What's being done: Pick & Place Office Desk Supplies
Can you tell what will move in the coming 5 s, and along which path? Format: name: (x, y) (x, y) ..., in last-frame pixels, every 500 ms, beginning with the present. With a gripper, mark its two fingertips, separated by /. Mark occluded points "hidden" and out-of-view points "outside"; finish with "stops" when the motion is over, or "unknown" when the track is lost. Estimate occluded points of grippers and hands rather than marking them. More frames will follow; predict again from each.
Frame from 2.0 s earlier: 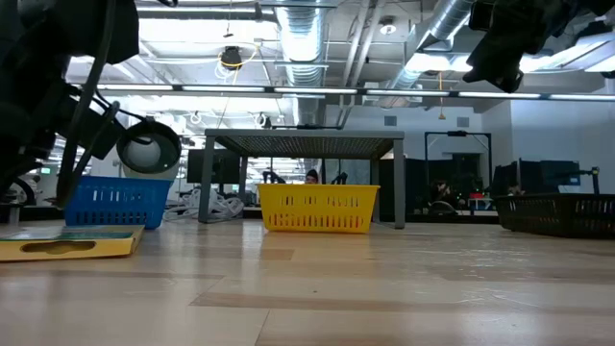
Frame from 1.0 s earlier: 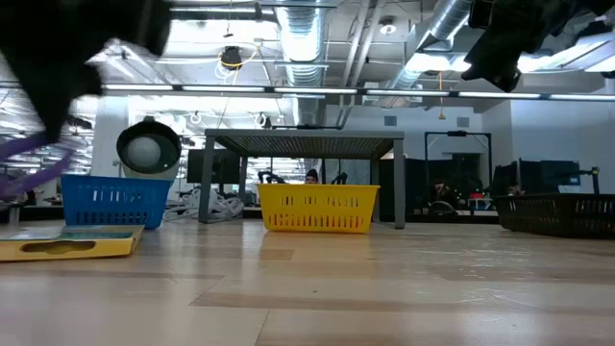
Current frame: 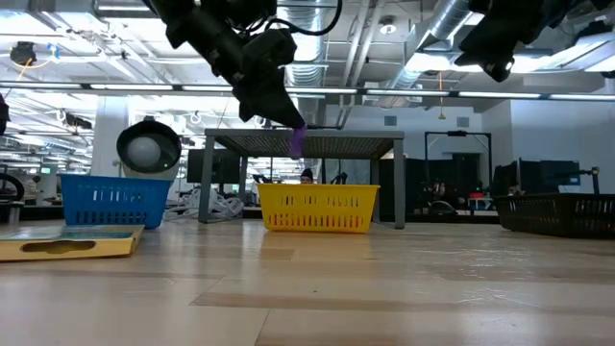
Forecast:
purple scissors: (298, 140) (293, 169) (300, 187) (304, 197) stops
yellow and green Crayola box: (65, 241) (65, 241) (65, 241) (65, 241) (65, 241) (65, 241) (109, 240) (182, 239) (206, 239) (217, 240) (228, 240)
robot's left gripper: (300, 124)/(300, 124) (297, 154)/(297, 154) (299, 151)/(302, 147) (282, 131)/(285, 115) (145, 122)/(138, 106) (83, 195)/(63, 188) (98, 234)/(75, 228) (153, 238)/(142, 235) (213, 223)/(210, 217) (211, 223)/(208, 215) (191, 227)/(187, 219)
robot's right gripper: (461, 48)/(457, 62) (464, 44)/(459, 59) (466, 42)/(461, 57) (452, 42)/(447, 57) (422, 43)/(416, 59) (416, 12)/(407, 30) outside outside (398, 100)/(390, 112) (354, 158)/(348, 167) (322, 196)/(322, 196)

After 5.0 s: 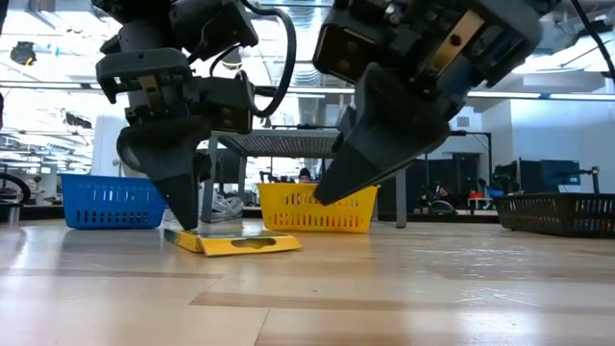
yellow and green Crayola box: (228, 240) (232, 240) (236, 240) (246, 241) (259, 241) (261, 241) (261, 241) (261, 241) (261, 239) (262, 239) (266, 240)
blue plastic basket: (116, 202) (116, 202) (116, 202) (119, 200) (129, 195) (133, 194) (128, 198) (123, 202) stops
robot's left gripper: (191, 227)/(187, 219) (221, 207)/(218, 196) (172, 222)/(167, 218) (173, 234)/(167, 233) (196, 224)/(190, 214) (195, 220)/(191, 206) (213, 191)/(212, 175) (223, 229)/(224, 215) (222, 225)/(224, 212) (224, 221)/(226, 206) (236, 174)/(239, 154)
robot's right gripper: (322, 196)/(322, 196) (301, 205)/(301, 205) (292, 219)/(292, 219) (291, 215)/(291, 215) (294, 216)/(294, 216) (297, 217)/(297, 217) (300, 217)/(300, 217) (300, 216)/(300, 216) (303, 216)/(303, 216) (303, 216)/(303, 216) (309, 229)/(309, 229)

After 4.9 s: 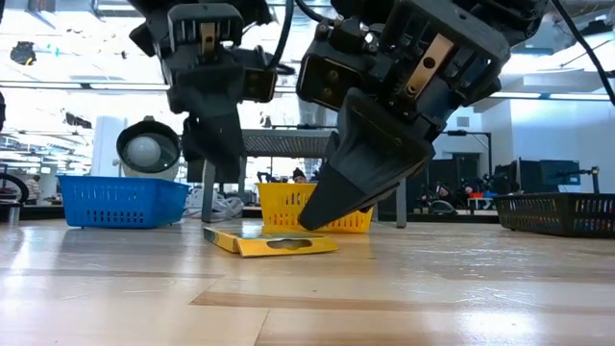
yellow and green Crayola box: (266, 240) (266, 240) (266, 240) (288, 242) (293, 241) (295, 244) (297, 244) (303, 220) (298, 232) (294, 243) (292, 248)
robot's left gripper: (236, 174)/(239, 154) (221, 206)/(224, 192) (226, 229)/(229, 216) (235, 232)/(238, 216) (242, 226)/(243, 217) (236, 231)/(236, 226) (239, 226)/(239, 225) (238, 180)/(238, 180) (234, 173)/(234, 173) (237, 179)/(236, 176) (242, 227)/(243, 215)
robot's right gripper: (306, 221)/(306, 221) (289, 262)/(289, 262) (290, 262)/(290, 262) (291, 263)/(291, 263) (293, 263)/(293, 263) (299, 266)/(299, 266) (300, 267)/(300, 267) (310, 243)/(310, 243) (310, 191)/(299, 215) (316, 200)/(310, 213) (336, 223)/(336, 223)

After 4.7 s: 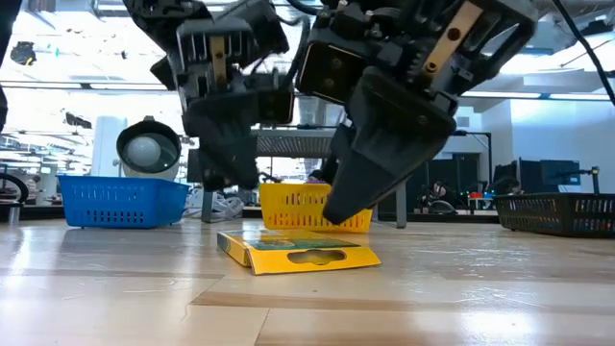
yellow and green Crayola box: (292, 248) (292, 248) (294, 249) (299, 250) (303, 251) (308, 251) (311, 253) (316, 255) (329, 257) stops
robot's left gripper: (251, 186)/(251, 178) (251, 218)/(252, 202) (249, 237)/(251, 218) (247, 237)/(251, 219) (245, 227)/(248, 210) (247, 252)/(250, 233) (250, 243)/(251, 242) (250, 234)/(250, 234) (253, 190)/(253, 190) (243, 182)/(242, 180) (257, 191)/(257, 191)
robot's right gripper: (331, 211)/(328, 215) (339, 227)/(339, 227) (347, 245)/(347, 245) (349, 246)/(349, 246) (351, 248)/(351, 248) (346, 238)/(346, 238) (329, 266)/(329, 266) (330, 255)/(330, 255) (322, 215)/(322, 215) (370, 216)/(370, 216) (417, 215)/(404, 229)

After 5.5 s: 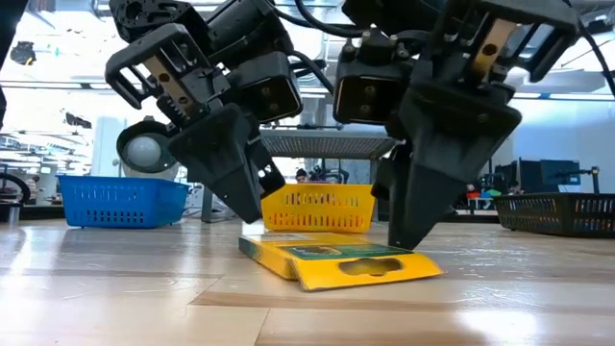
yellow and green Crayola box: (326, 256) (304, 256) (294, 256) (280, 256) (270, 256) (266, 256) stops
robot's left gripper: (250, 216)/(249, 216) (240, 225)/(240, 225) (229, 236)/(229, 235) (236, 246)/(236, 246) (234, 256)/(234, 256) (253, 217)/(253, 217) (242, 177)/(239, 171) (190, 199)/(187, 189) (168, 192)/(165, 175) (184, 202)/(184, 187) (182, 235)/(183, 222)
robot's right gripper: (406, 232)/(393, 250) (369, 249)/(363, 266) (344, 245)/(343, 258) (315, 233)/(317, 247) (303, 235)/(303, 236) (300, 233)/(300, 233) (306, 239)/(306, 239) (347, 202)/(347, 202) (387, 150)/(388, 158) (369, 164)/(375, 186) (411, 217)/(420, 243)

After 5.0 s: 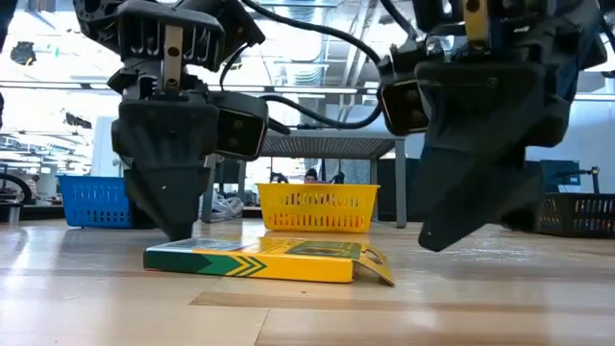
yellow and green Crayola box: (262, 259) (223, 248) (199, 250) (166, 254) (145, 254) (134, 254) (151, 251) (195, 199) (236, 94) (265, 57) (274, 62)
robot's left gripper: (182, 235)/(183, 222) (183, 244)/(184, 229) (173, 257)/(173, 241) (177, 258)/(177, 243) (189, 256)/(189, 250) (188, 253)/(187, 249) (202, 205)/(201, 199) (229, 51)/(228, 45) (213, 25)/(211, 17) (246, 32)/outside (253, 62)/(247, 22)
robot's right gripper: (411, 217)/(420, 243) (342, 220)/(369, 267) (295, 219)/(322, 263) (261, 201)/(286, 240) (238, 198)/(255, 226) (202, 225)/(203, 227) (219, 188)/(219, 188) (238, 148)/(238, 148) (271, 65)/(271, 65) (285, 32)/(285, 32) (298, 26)/(298, 26)

